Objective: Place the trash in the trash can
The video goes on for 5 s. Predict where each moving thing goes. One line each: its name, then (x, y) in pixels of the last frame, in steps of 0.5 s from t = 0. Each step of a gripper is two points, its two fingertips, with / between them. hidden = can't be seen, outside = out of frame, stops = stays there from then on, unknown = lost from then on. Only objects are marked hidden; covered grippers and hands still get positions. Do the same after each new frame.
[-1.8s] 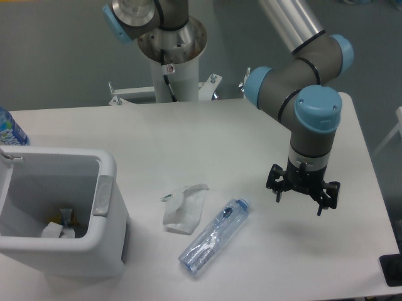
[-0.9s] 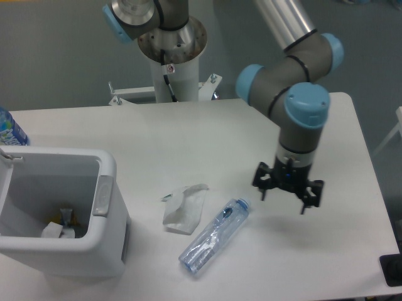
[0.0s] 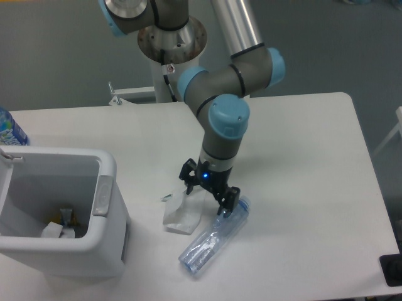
white crumpled wrapper: (185, 209) (185, 209) (184, 214) (184, 220) (179, 222) (162, 221) hidden hidden (87, 225) stops
gripper: (221, 211)/(192, 193) (197, 218)/(173, 199) (178, 212)/(178, 212) (177, 212)/(177, 212) (168, 203)/(168, 203) (155, 206)/(155, 206) (83, 173)/(83, 173) (62, 188)/(21, 148) (161, 221)/(116, 191) (232, 265)/(188, 245) (229, 267)/(192, 250)

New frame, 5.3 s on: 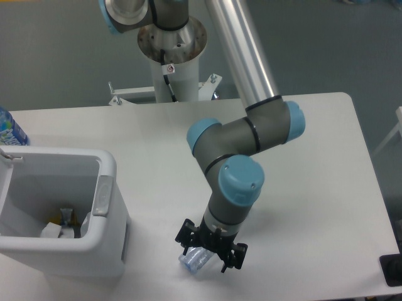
clear plastic bottle: (215, 236) (215, 236) (215, 236) (214, 235) (210, 231) (210, 232) (210, 235) (209, 241) (172, 230) (89, 200) (62, 202)
gripper: (222, 269)/(187, 253) (218, 265)/(186, 247) (216, 264)/(185, 246) (213, 264)/(187, 248) (208, 262)/(190, 251) (209, 262)/(191, 252) (208, 268)/(189, 257) (218, 273)/(195, 260) (181, 259)/(152, 238) (85, 224)/(59, 193) (23, 226)/outside

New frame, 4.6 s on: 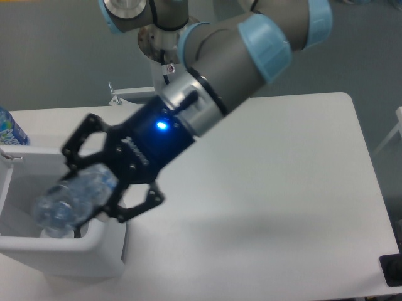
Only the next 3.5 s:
clear plastic bottle: (79, 197) (60, 202) (41, 208) (46, 201) stops
gripper: (79, 222)/(53, 190) (15, 229)/outside (9, 231)/outside (18, 229)/outside (126, 244)/(81, 207) (181, 245)/(136, 218) (253, 224)/(212, 206) (315, 203)/(276, 188)

